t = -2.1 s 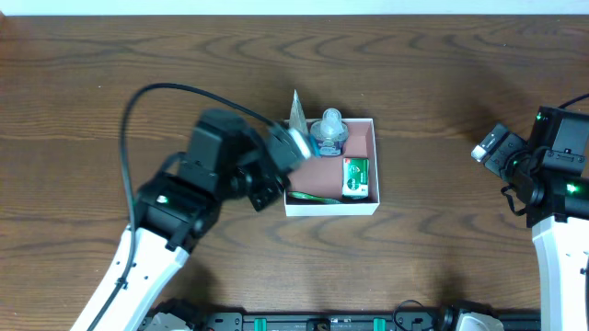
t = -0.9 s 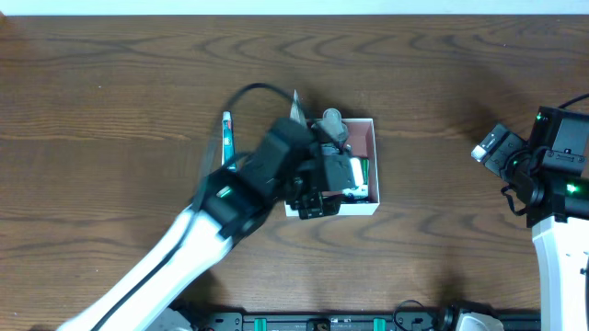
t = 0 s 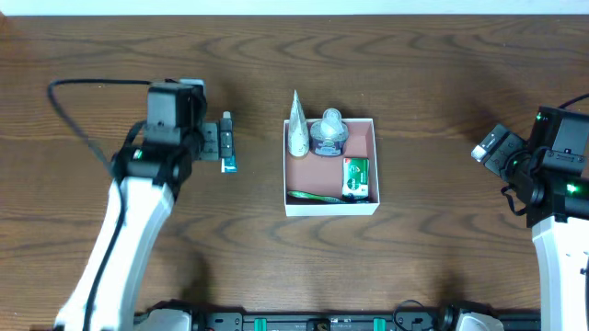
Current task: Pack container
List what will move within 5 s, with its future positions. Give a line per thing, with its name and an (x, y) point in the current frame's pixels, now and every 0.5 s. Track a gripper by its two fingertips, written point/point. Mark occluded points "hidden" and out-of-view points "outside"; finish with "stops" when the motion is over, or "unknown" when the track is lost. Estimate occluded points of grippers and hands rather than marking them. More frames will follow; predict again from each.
small teal toothpaste tube: (228, 143) (228, 143) (228, 143) (224, 143) (225, 146) (227, 148) (251, 144) (286, 136) (320, 189) hidden (323, 191)
left gripper: (187, 143)/(230, 143) (208, 143)/(242, 143) (212, 140)/(244, 140) (219, 140)/(229, 142) (221, 142)/(231, 144) (223, 145)/(233, 146) (244, 144)/(253, 148) (290, 158)/(296, 167) (314, 186)/(318, 194) (304, 185)/(313, 213) (227, 178)/(261, 204)

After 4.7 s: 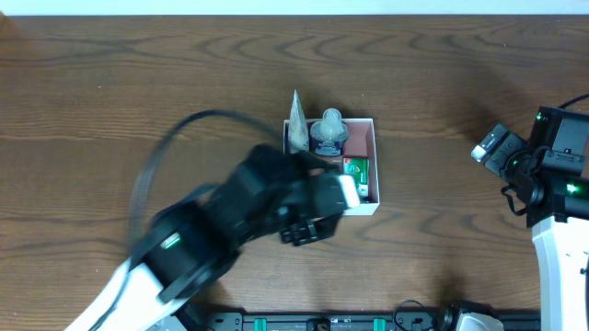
left gripper: (299, 184)/(311, 222) (179, 174)/(228, 191) (133, 172)/(189, 172) (144, 167)/(201, 167) (159, 165)/(217, 169) (171, 171)/(227, 179) (164, 171)/(220, 176) (157, 171)/(213, 174) (154, 172)/(210, 174) (156, 175)/(212, 177) (158, 177)/(213, 179)

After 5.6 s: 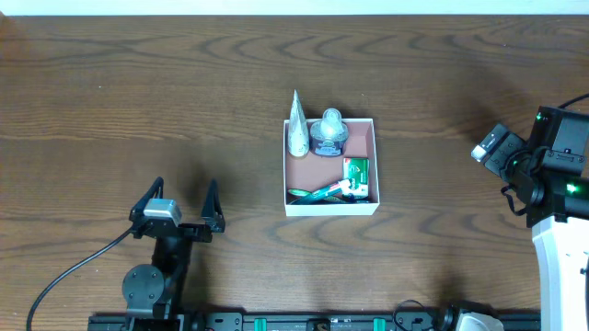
right gripper: (497, 171)/(522, 143) (497, 171)/(522, 143) (497, 171)/(522, 143) (502, 165)/(538, 152) (506, 160)/(555, 160) (493, 161)/(548, 167) (453, 173)/(507, 171) (412, 186)/(465, 175) stops

